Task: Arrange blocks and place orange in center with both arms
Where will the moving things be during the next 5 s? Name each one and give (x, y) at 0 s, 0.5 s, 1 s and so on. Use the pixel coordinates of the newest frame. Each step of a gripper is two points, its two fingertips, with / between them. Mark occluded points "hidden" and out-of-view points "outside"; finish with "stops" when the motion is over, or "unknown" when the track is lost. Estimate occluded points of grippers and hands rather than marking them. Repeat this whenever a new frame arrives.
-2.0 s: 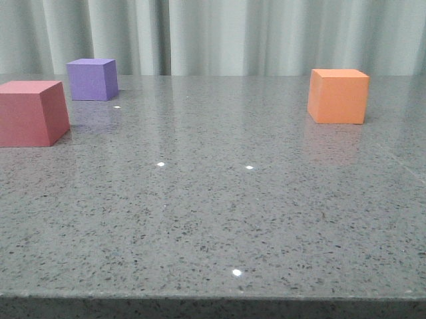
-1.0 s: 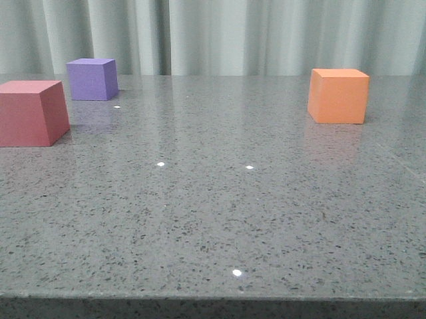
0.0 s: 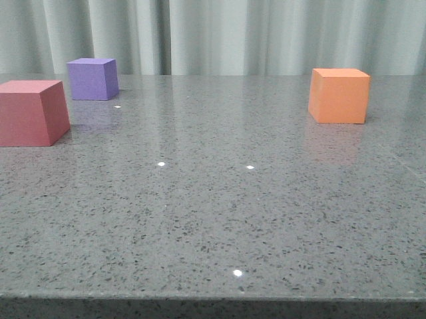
orange block: (338, 96) (338, 96) (338, 96) (337, 94) (334, 88) (330, 82) (245, 56) (195, 83) (194, 96) stops
robot's right gripper: outside (398, 11)/outside (345, 23)/(393, 31) (328, 59)/(373, 67) (322, 78)/(366, 85) (324, 79)/(358, 86) (226, 41)/(262, 46) (180, 74)/(216, 78) (176, 83)/(222, 87) (206, 14)/(254, 18) outside

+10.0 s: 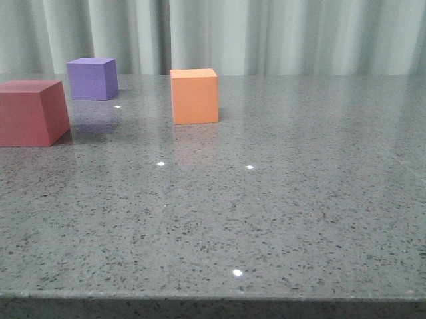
orange block: (194, 96) (194, 96) (194, 96) (193, 88) (191, 76) (171, 40) (99, 12) (65, 49) (70, 82) (72, 91) (73, 91)
robot's left gripper: outside (158, 1)/outside (174, 25)/(219, 22) (176, 70)/(219, 68) (183, 87)/(216, 87) (167, 23)/(200, 24) outside (56, 41)/(87, 40) (62, 75)/(92, 75) (65, 84)/(95, 84) (48, 48)/(95, 47)

